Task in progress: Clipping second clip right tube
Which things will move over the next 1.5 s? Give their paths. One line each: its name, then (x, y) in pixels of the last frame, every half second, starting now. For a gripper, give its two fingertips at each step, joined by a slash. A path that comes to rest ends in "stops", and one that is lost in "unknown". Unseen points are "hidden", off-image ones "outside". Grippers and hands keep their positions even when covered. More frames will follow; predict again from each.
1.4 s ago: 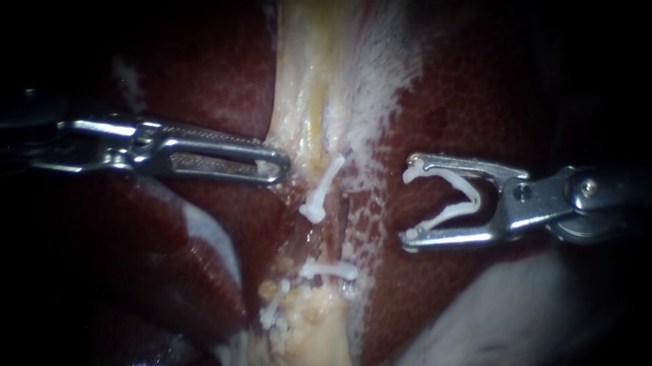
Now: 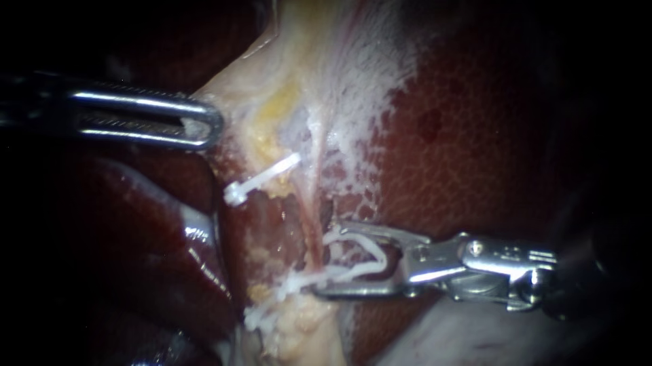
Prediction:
white surgical clip: (352, 260) (325, 271) (319, 283) (325, 282)
right gripper: (331, 227)/(309, 291) (308, 240)/(283, 302) (300, 256)/(278, 314) (294, 270)/(286, 290)

